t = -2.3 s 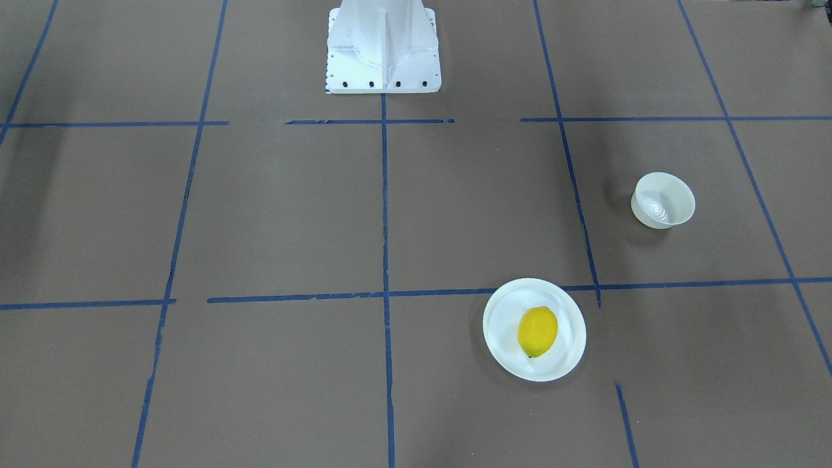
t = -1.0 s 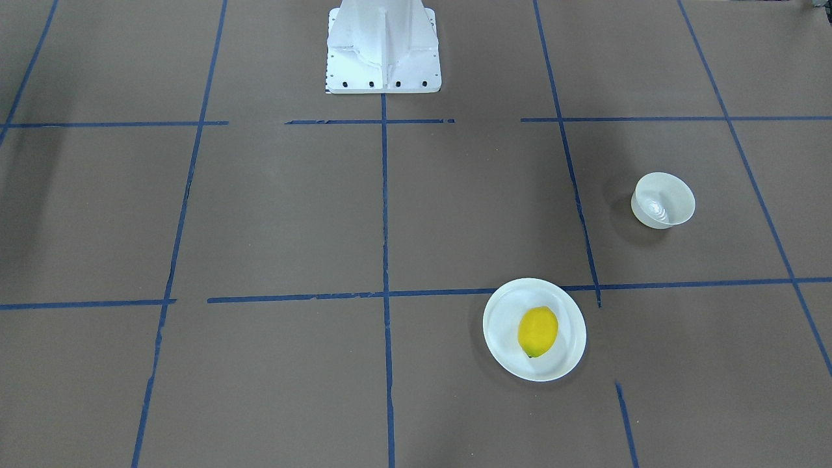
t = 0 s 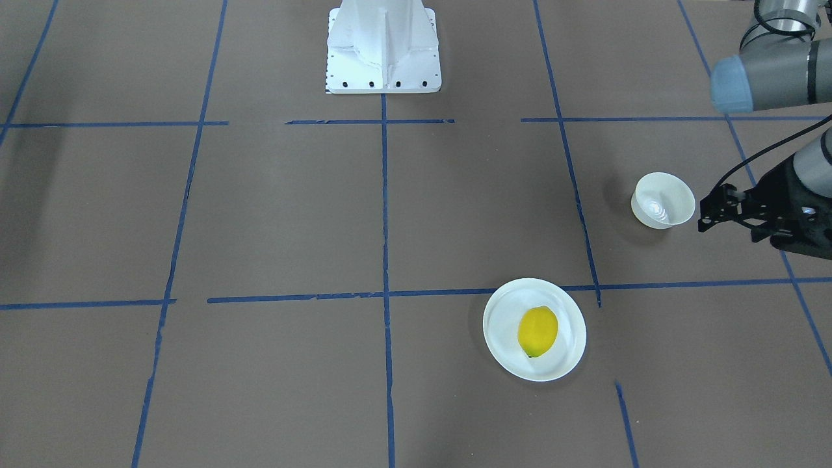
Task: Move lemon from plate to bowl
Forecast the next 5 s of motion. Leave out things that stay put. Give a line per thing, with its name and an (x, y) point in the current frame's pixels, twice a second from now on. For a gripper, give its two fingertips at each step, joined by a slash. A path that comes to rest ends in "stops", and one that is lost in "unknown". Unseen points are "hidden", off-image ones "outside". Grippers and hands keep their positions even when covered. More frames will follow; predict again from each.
yellow lemon: (538, 331) (538, 331) (538, 331) (538, 331) (538, 331) (538, 331) (542, 331) (548, 331) (587, 287) (628, 239) (668, 191)
robot's left gripper: (752, 238)/(701, 228) (672, 289)/(623, 276) (601, 334)/(551, 320) (584, 343)/(533, 326) (567, 342)/(518, 324) (561, 346)/(514, 329) (548, 342)/(509, 328) (559, 338)/(525, 328) (627, 250)/(591, 244) (686, 191)/(653, 191) (676, 190)/(647, 189)

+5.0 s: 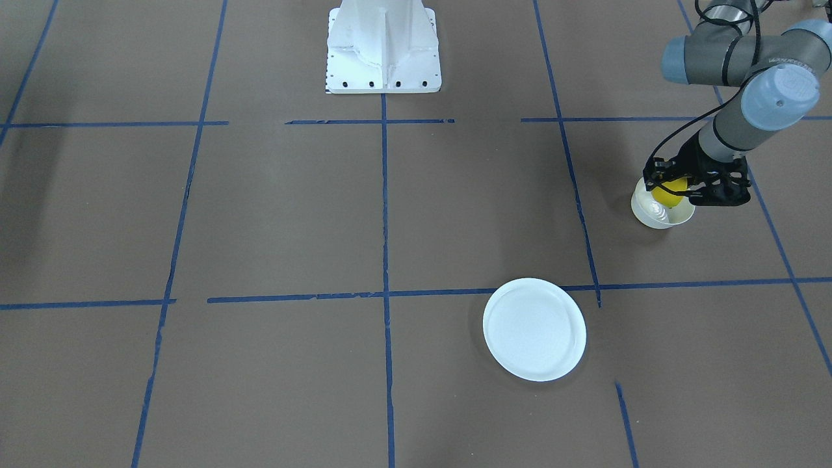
robot's left gripper: (676, 190)/(647, 189) (675, 192)/(646, 192) (671, 204)/(641, 203) (684, 202)/(641, 200) (745, 191)/(698, 192) outside outside outside outside stops

